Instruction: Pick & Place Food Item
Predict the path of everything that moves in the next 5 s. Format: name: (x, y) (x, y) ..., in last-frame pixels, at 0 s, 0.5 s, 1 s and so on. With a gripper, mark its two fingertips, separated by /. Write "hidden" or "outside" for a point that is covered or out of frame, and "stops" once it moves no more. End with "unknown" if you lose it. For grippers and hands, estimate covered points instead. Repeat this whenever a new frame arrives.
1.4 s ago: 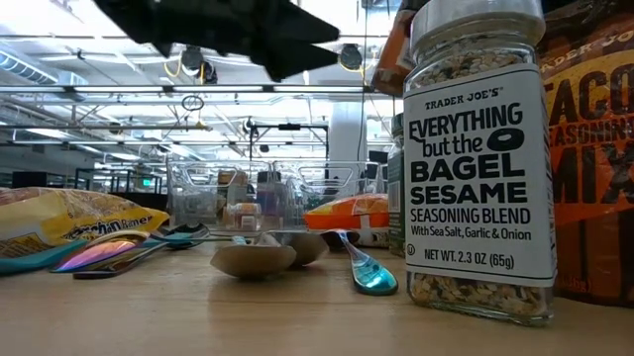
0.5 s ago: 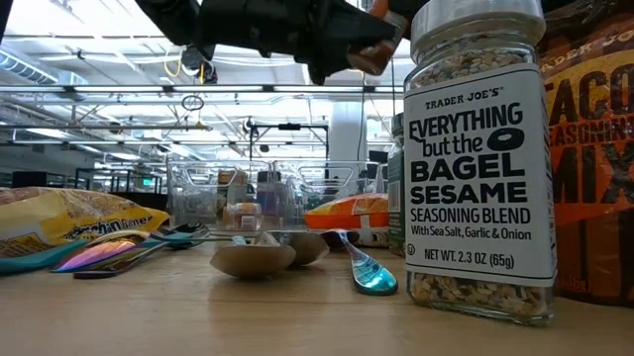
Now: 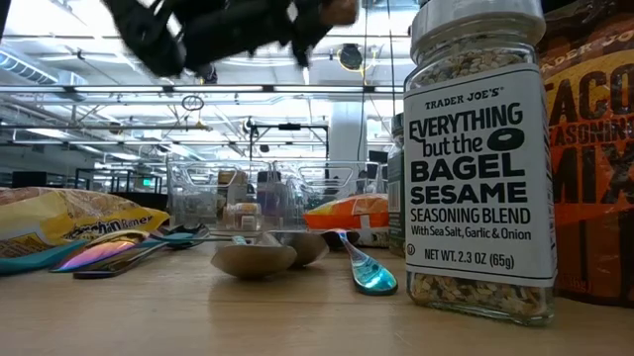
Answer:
orange spice jar: (341, 2) (342, 6) (344, 10) (346, 17) (353, 31) (344, 39) (333, 42) (331, 40) (291, 29) (240, 82) (239, 151)
robot's left gripper: (351, 0)/outside (342, 12)/outside (350, 23)/(349, 5) (360, 15)/outside (329, 62)/(332, 34) (316, 22)/outside (332, 46)/(333, 17) (336, 37)/(336, 15) outside (231, 77)/(241, 72) (232, 146)/(245, 140)
robot's right gripper: (418, 13)/(407, 31) outside/(369, 8) outside/(330, 11) outside (340, 10)/(339, 23) (315, 44)/(315, 55) (310, 46)/(311, 57) (311, 50)/(311, 61) (334, 21)/(332, 46) outside/(381, 17) outside/(384, 14)

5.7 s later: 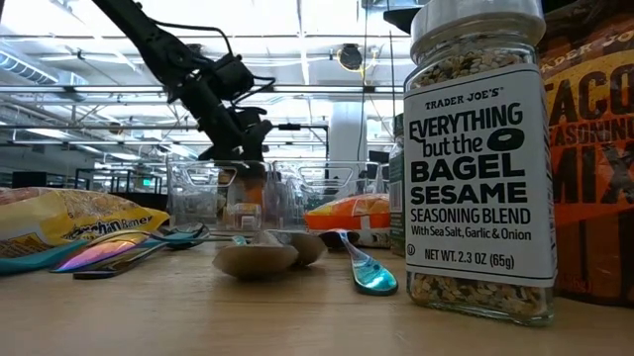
green spice jar: (411, 185) (411, 185) (411, 185) (411, 185) (411, 185) (410, 185) (405, 185) (398, 185) (398, 185) (392, 171) (367, 104)
robot's left gripper: (254, 181)/(267, 177) (259, 179)/(279, 173) (261, 134)/(277, 119) (227, 51)/(224, 24) (221, 47)/(217, 20) (224, 54)/(221, 25) (226, 59)/(224, 30) (226, 59)/(224, 30) (226, 59)/(224, 30) (226, 61)/(224, 28) (251, 48)/(242, 1)
robot's right gripper: outside/(384, 15) outside/(384, 17) outside/(384, 25) outside/(398, 36) (465, 98)/(435, 117) (457, 172)/(432, 179) (422, 176)/(403, 186) (402, 195)/(386, 202) (398, 207)/(385, 209) (389, 187)/(379, 189) (368, 97)/(363, 111)

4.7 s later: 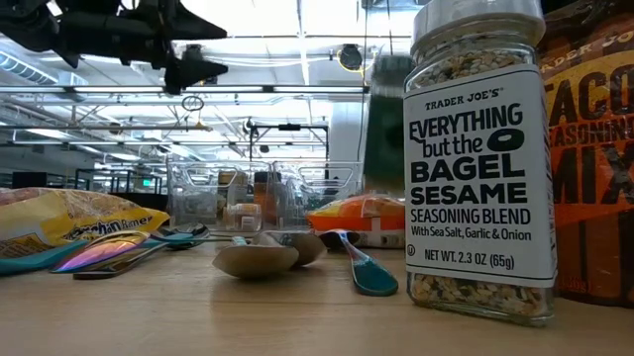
green spice jar: (389, 125) (352, 90) (346, 92) (344, 93) (344, 94) (346, 98) (338, 77) (320, 51) (280, 64) (240, 106) (221, 158)
robot's left gripper: (229, 68)/(227, 33) (271, 51)/(267, 8) (331, 61)/(324, 23) (345, 66)/(341, 29) (354, 75)/(355, 41) (355, 66)/(354, 46) (352, 48)/(350, 28) (318, 18)/outside (272, 42)/(277, 33) (226, 89)/(236, 82) (214, 146)/(226, 143)
robot's right gripper: (384, 141)/(375, 149) (344, 97)/(342, 113) (336, 103)/(335, 114) (336, 103)/(336, 115) (336, 104)/(336, 115) (336, 104)/(336, 116) (334, 97)/(334, 112) (368, 41)/(363, 68) (417, 8)/(402, 43) (411, 16)/(402, 48) (411, 15)/(402, 47)

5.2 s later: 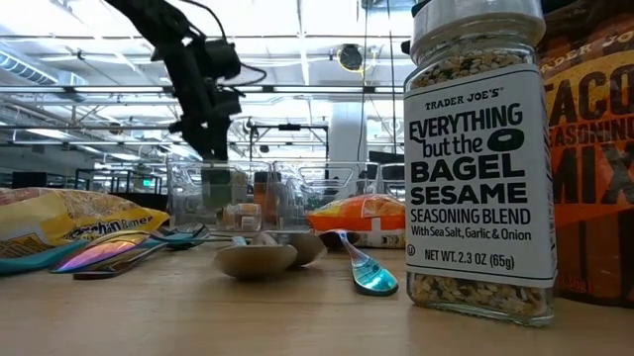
green spice jar: (216, 181) (221, 195) stops
taco seasoning packet: (599, 152) (599, 152) (599, 152) (599, 152) (599, 152) (599, 152) (599, 152) (598, 152) (585, 152) (550, 140) (471, 69)
robot's left gripper: (213, 164)/(225, 161) (219, 179)/(231, 176) (218, 178)/(235, 175) (224, 111)/(238, 100) (226, 60)/(225, 39) (215, 56)/(209, 32) (223, 65)/(218, 40) (224, 60)/(220, 35) stops
robot's right gripper: (411, 16)/(402, 47) (411, 18)/(402, 49) (411, 18)/(402, 49) (411, 17)/(402, 49) (419, 7)/(407, 43) (449, 5)/(417, 59) outside outside/(580, 59) outside/(559, 89) (612, 41)/(580, 66) outside

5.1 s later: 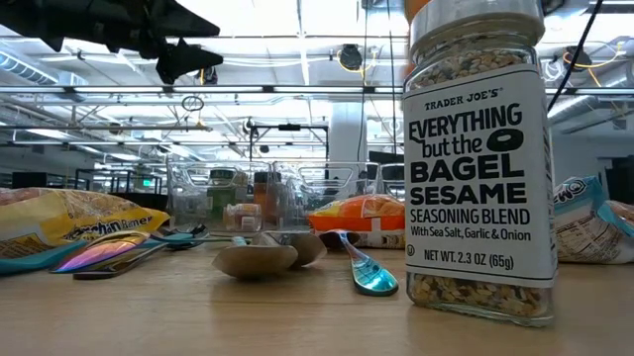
taco seasoning packet: (456, 54) (360, 67) (344, 99) (343, 95) (342, 92) (322, 96) (292, 105) (262, 115) (252, 136) (243, 158) (240, 175)
robot's left gripper: (224, 58)/(221, 31) (267, 34)/(263, 4) (315, 53)/(310, 29) (329, 52)/(327, 27) (332, 63)/(329, 42) (334, 53)/(332, 46) (316, 39)/(316, 38) (258, 85)/(258, 85) (231, 117)/(231, 117) (235, 134)/(235, 134) (237, 147)/(237, 147)
robot's right gripper: outside (383, 23)/(383, 23) (364, 55)/(364, 55) (362, 51)/(362, 51) (361, 47)/(361, 47) (361, 47)/(361, 47) (365, 34)/(363, 43) (370, 30)/(366, 50) (370, 28)/(366, 47) stops

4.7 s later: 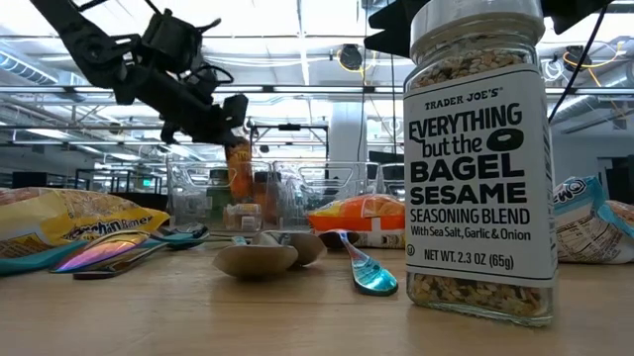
taco seasoning packet: (239, 166) (241, 181) (241, 191) stops
robot's left gripper: (238, 141)/(238, 141) (237, 156)/(237, 156) (240, 162)/(240, 162) (239, 169)/(239, 169) (241, 163)/(244, 162) (240, 160)/(258, 157) (253, 99)/(263, 77) (241, 41)/(242, 13) (240, 60)/(245, 36) stops
robot's right gripper: (369, 25)/(365, 44) (369, 25)/(365, 44) (368, 24)/(365, 43) (368, 24)/(365, 43) (368, 24)/(365, 43) (369, 26)/(365, 44) (374, 32)/(369, 55) outside outside outside/(483, 74) (549, 139)/(455, 180)

